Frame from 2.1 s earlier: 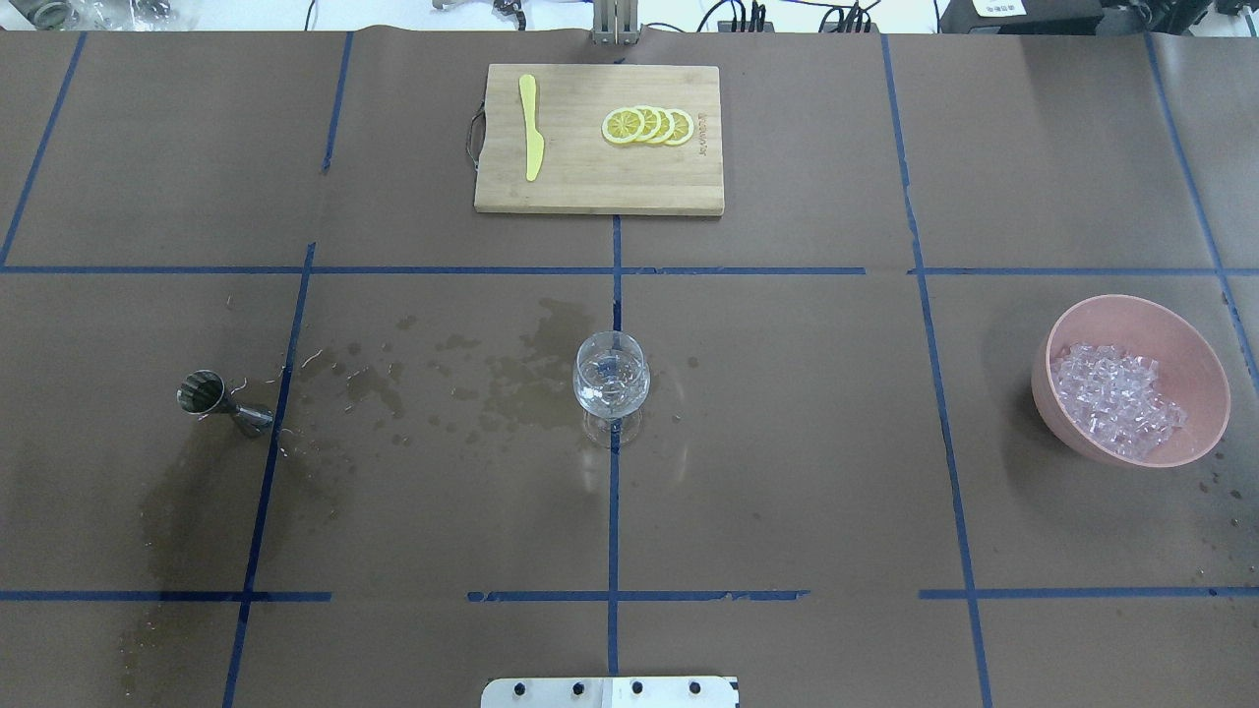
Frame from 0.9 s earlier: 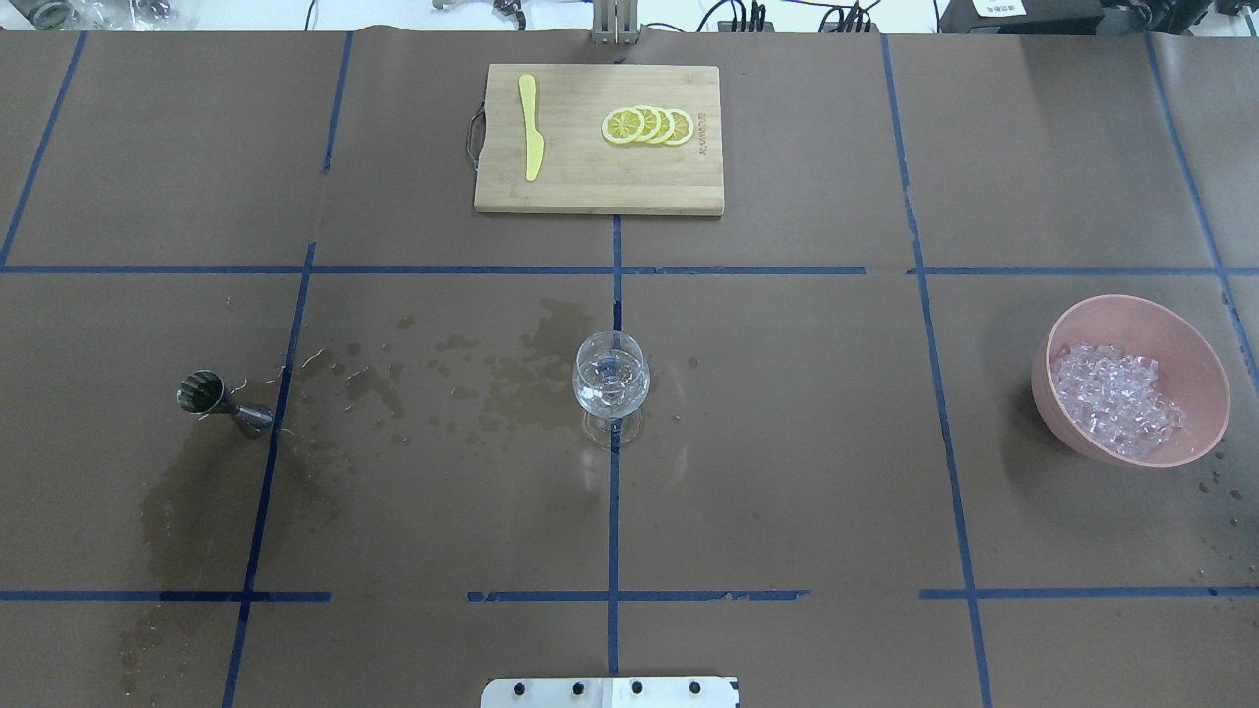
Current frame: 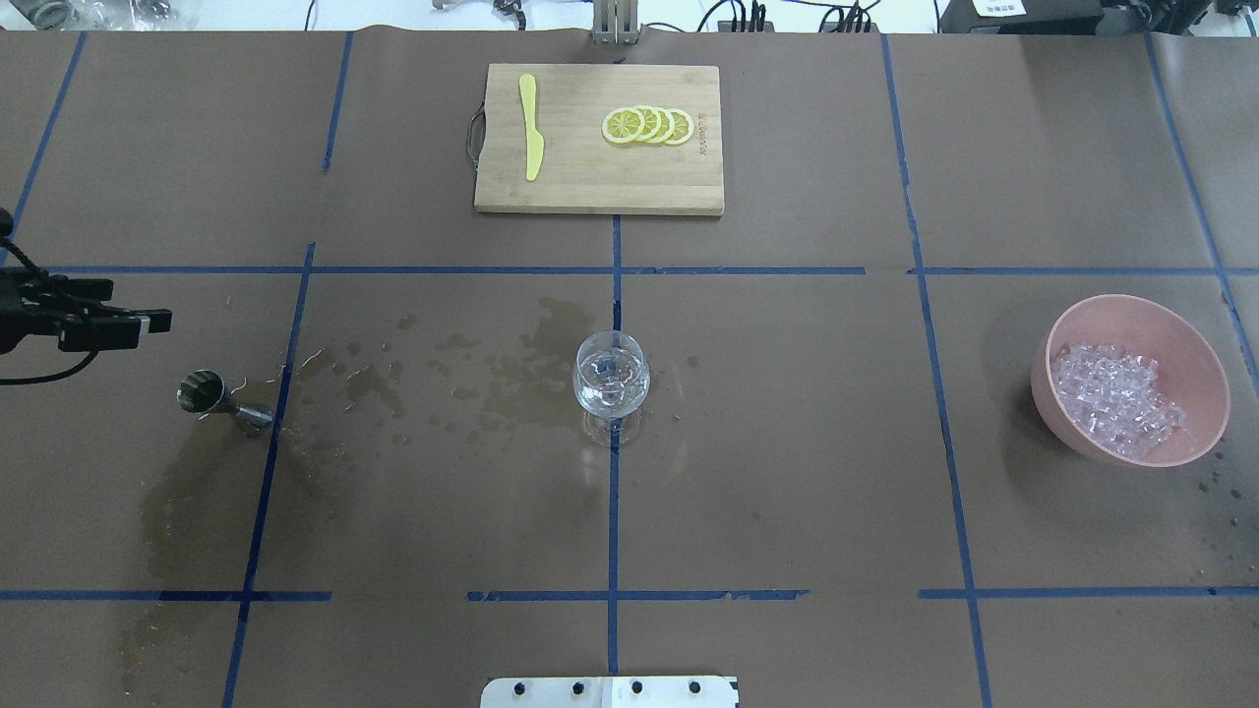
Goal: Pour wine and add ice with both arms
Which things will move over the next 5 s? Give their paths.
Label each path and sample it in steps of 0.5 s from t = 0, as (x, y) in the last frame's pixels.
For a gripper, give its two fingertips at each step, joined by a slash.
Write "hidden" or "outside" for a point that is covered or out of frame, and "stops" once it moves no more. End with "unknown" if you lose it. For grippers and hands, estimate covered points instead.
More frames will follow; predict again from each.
robot's left gripper: (117, 289)/(171, 318) (143, 327)/(205, 352) (151, 363)/(224, 385) (148, 394)/(223, 415) (182, 408)/(255, 427) (205, 410)/(275, 428) (212, 412)/(278, 426) (203, 408)/(267, 417) (190, 399)/(256, 407) (193, 393)/(254, 402) (203, 394)/(260, 403)

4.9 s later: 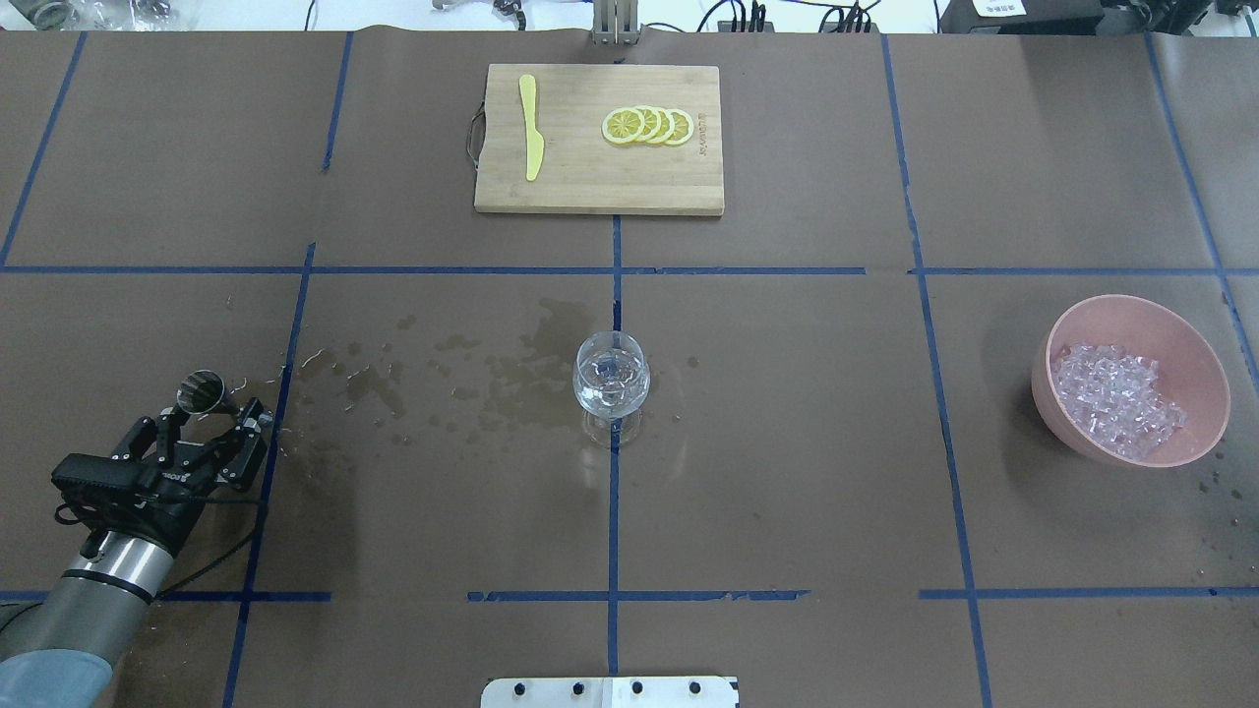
steel jigger: (222, 403) (222, 403) (222, 394) (241, 382) (322, 362) (414, 342) (506, 330) (525, 329) (545, 324) (540, 318) (536, 314)
robot's left gripper: (199, 394)/(258, 403) (213, 392)/(259, 399) (227, 390)/(244, 393) (246, 375)/(264, 379) (335, 352)/(353, 358) (444, 328)/(463, 335) (493, 324)/(512, 332) (508, 320)/(525, 331) (523, 313)/(538, 325) (532, 297)/(543, 310) (530, 293)/(536, 306)

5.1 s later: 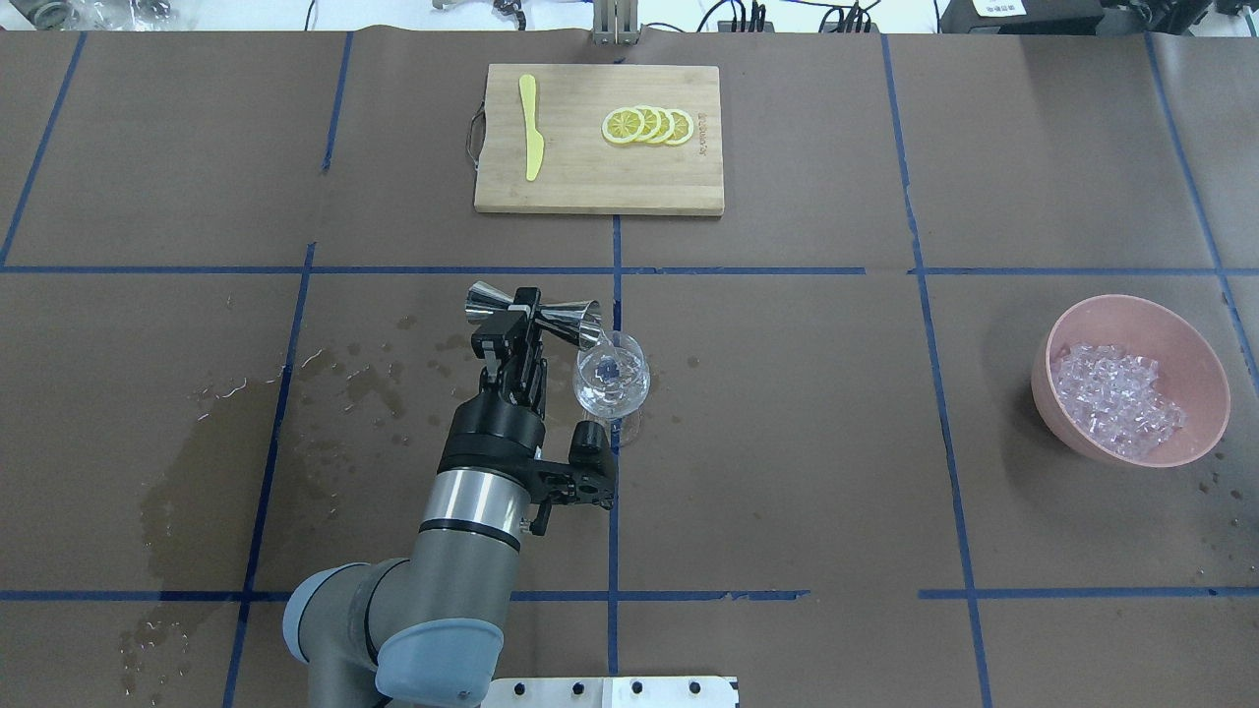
steel jigger: (535, 313) (535, 311) (525, 309) (471, 305) (283, 323) (79, 353) (26, 372) (62, 400) (104, 429) (119, 438) (130, 445)
robot's left gripper: (531, 292)/(535, 305) (535, 289)/(536, 302) (534, 287)/(535, 300) (472, 279)/(481, 292) (285, 301)/(305, 312) (80, 335)/(102, 344) (38, 354)/(59, 362) (76, 383)/(94, 390) (122, 416)/(138, 422) (145, 428)/(161, 434) (147, 434)/(163, 440)

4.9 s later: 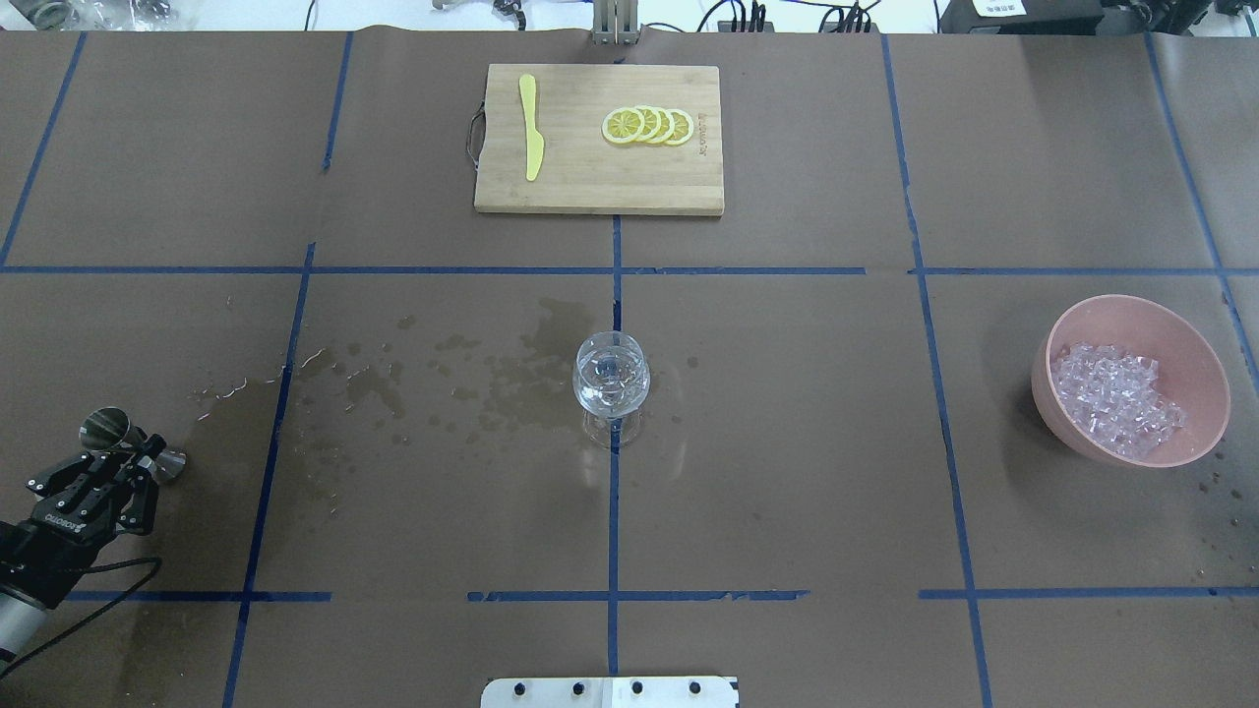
robot's left gripper: (147, 432)/(162, 438) (149, 437)/(164, 443) (128, 436)/(180, 456) (118, 435)/(185, 461) (93, 428)/(161, 458) (85, 434)/(151, 469) (60, 448)/(120, 493) (18, 462)/(72, 513) outside/(21, 482) outside/(11, 384) outside
robot's right gripper: outside outside outside outside outside outside outside outside outside outside (1215, 282)/outside

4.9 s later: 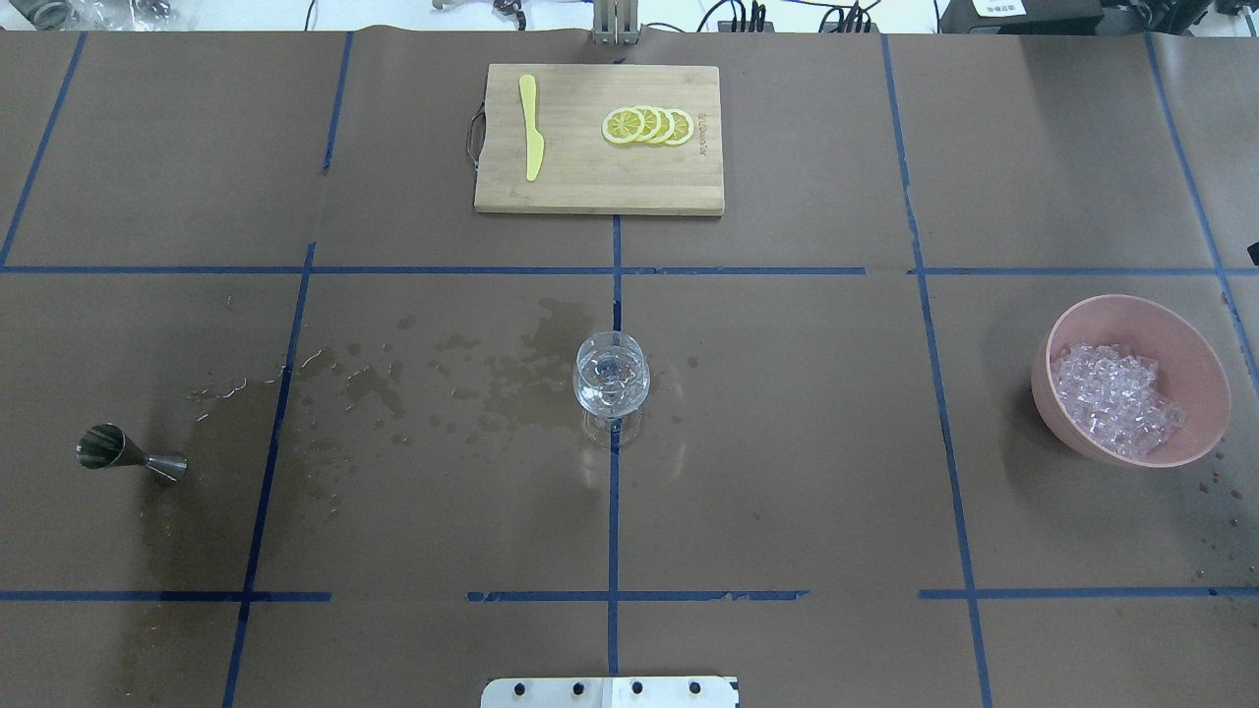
clear ice cube: (1111, 385) (1111, 385) (1111, 385) (1111, 385) (1111, 385) (1112, 382) (1117, 355) (1089, 327) (863, 292) (715, 283) (673, 310)
robot's right gripper: (1237, 271)/outside (1138, 319)/(1206, 312) (1113, 366)/(1182, 358) (1082, 374)/(1152, 376) (1088, 384)/(1144, 387) (1103, 394)/(1144, 396) (1110, 395)/(1128, 396) (1098, 326)/(1115, 329) (892, 268)/(911, 275) (637, 322)/(657, 333) (582, 352)/(601, 364)

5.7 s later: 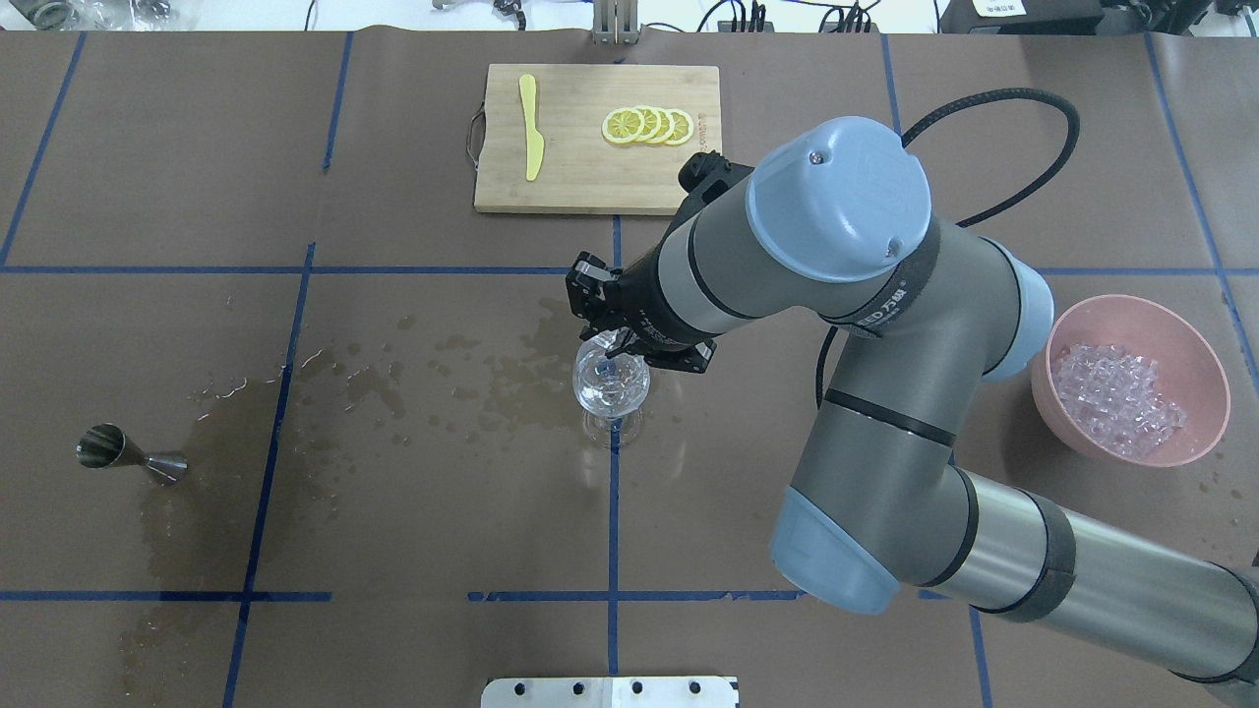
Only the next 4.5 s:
clear ice cube: (612, 348) (612, 374) stops
robot's right gripper: (590, 366)/(617, 382) (620, 345)/(693, 389) (844, 292)/(920, 318) (1086, 232)/(1162, 240) (1237, 206)/outside outside outside stops

